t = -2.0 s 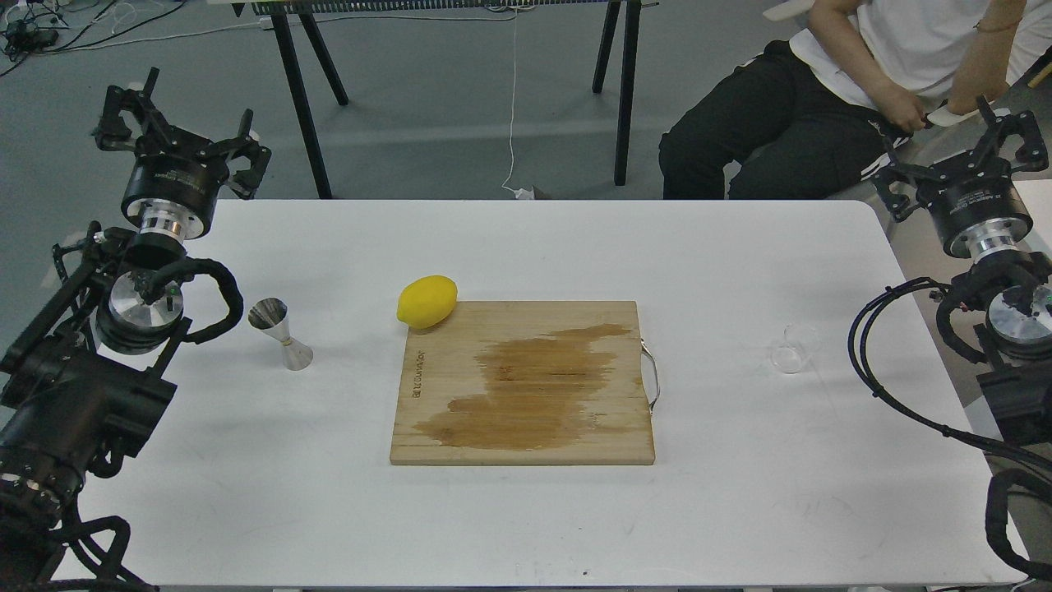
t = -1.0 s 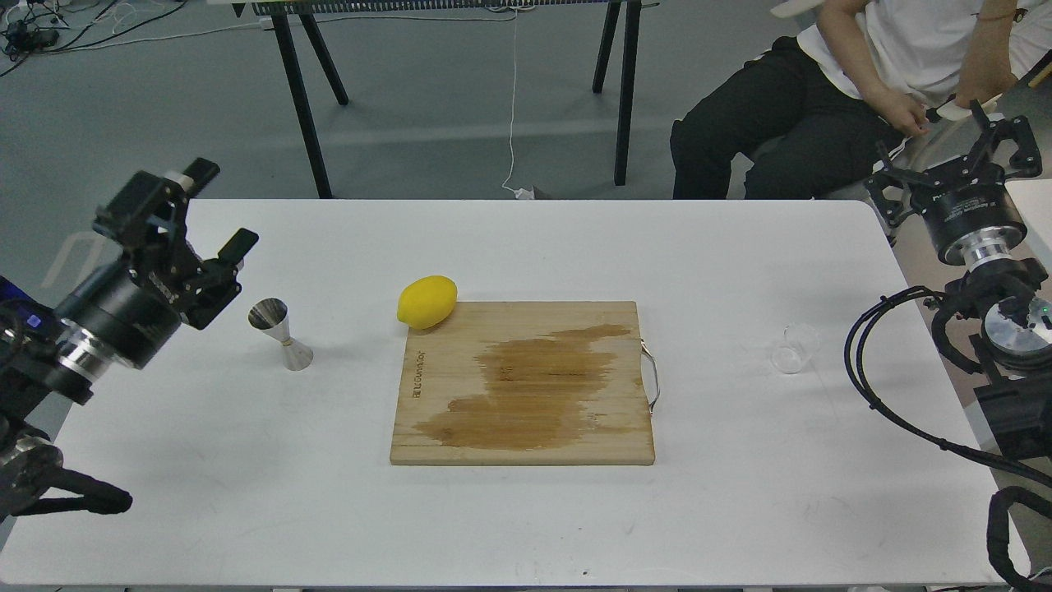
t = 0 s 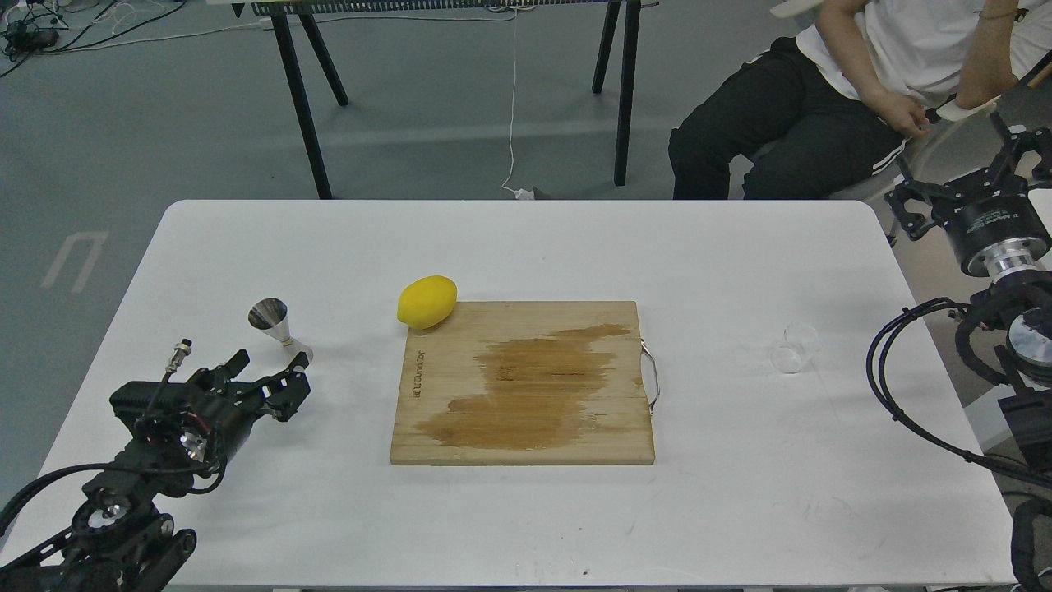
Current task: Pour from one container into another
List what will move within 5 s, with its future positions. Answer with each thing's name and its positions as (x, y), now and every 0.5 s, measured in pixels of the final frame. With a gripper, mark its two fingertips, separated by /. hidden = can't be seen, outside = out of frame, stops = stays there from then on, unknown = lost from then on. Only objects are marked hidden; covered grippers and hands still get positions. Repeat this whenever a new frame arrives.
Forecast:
steel jigger: (281, 334) (281, 334) (322, 287) (362, 240) (513, 297) (531, 327) (521, 334) (516, 342) stops
robot's left gripper: (295, 360)/(241, 357) (292, 338)/(270, 338) (288, 330)/(284, 330) (364, 237)/(362, 237) (524, 294)/(522, 293) (522, 338)/(516, 335) (526, 339)/(510, 329) (536, 346)/(501, 323) (562, 349)/(519, 320) (538, 349)/(495, 320) (494, 367)/(451, 340)
robot's right gripper: (986, 125)/(899, 162) (992, 123)/(906, 160) (993, 128)/(906, 165) (1009, 129)/(921, 166) (1027, 137)/(938, 175) (1030, 140)/(941, 177) stops

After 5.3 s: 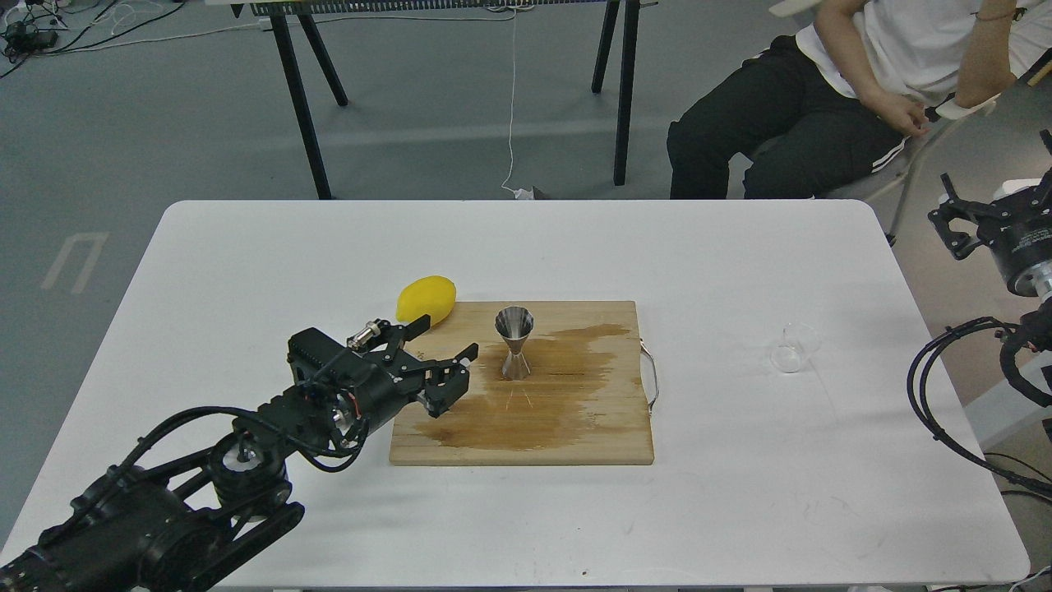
robot's left gripper: (470, 349)/(425, 322) (388, 301)/(338, 274) (339, 113)/(323, 157) (182, 44)/(262, 101) (161, 34)/(248, 88) (145, 31)/(234, 85) (135, 36)/(223, 90) stops
robot's right gripper: (1036, 143)/(946, 180) (1047, 142)/(955, 180) outside/(1014, 220) outside/(981, 200) (987, 124)/(905, 187) (1026, 212)/(927, 232) (902, 288)/(830, 307) (871, 350)/(805, 357) (866, 357)/(804, 364) (837, 347)/(778, 356) (816, 346)/(765, 351)

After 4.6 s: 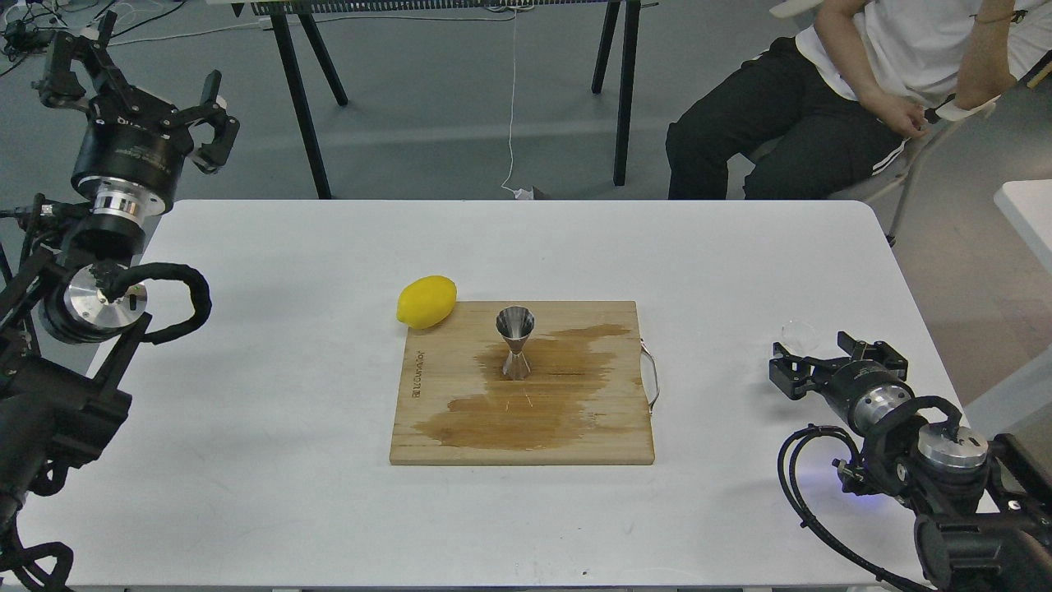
small clear glass cup: (794, 350) (792, 343) (790, 335) (745, 285) (615, 254) (547, 273) (529, 285) (521, 290) (518, 281) (511, 269) (601, 237)
robot's left gripper: (132, 37)/(221, 91) (132, 36)/(222, 90) (131, 35)/(220, 89) (127, 31)/(217, 85) (109, 30)/(200, 86) (102, 32)/(194, 88) (101, 32)/(193, 87) stops
robot's right gripper: (834, 341)/(777, 350) (814, 346)/(766, 351) (796, 345)/(771, 347) (741, 279)/(721, 289) (608, 239)/(595, 261) (546, 259)/(542, 283) (522, 261)/(526, 282) (518, 268)/(527, 284) (513, 268)/(525, 280) (498, 258)/(512, 265) (603, 211)/(608, 228)

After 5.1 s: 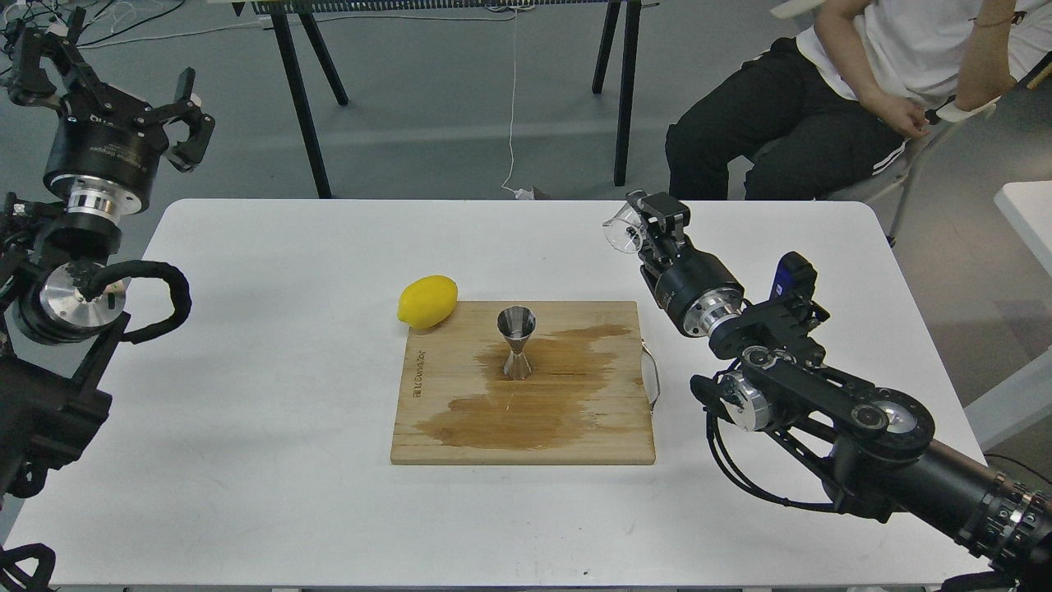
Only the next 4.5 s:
small clear glass cup: (628, 229) (746, 289) (782, 339) (778, 348) (780, 344) (786, 345) (788, 345) (788, 347) (782, 351) (781, 354)
robot's right gripper: (641, 207)/(639, 228) (749, 278)/(727, 294) (783, 343)/(756, 349) (792, 343)/(747, 354) (789, 340)/(755, 348) (795, 342)/(757, 351) (795, 341)/(756, 350) (809, 341)/(751, 354) (819, 236)/(756, 257) (888, 28)/(812, 85)

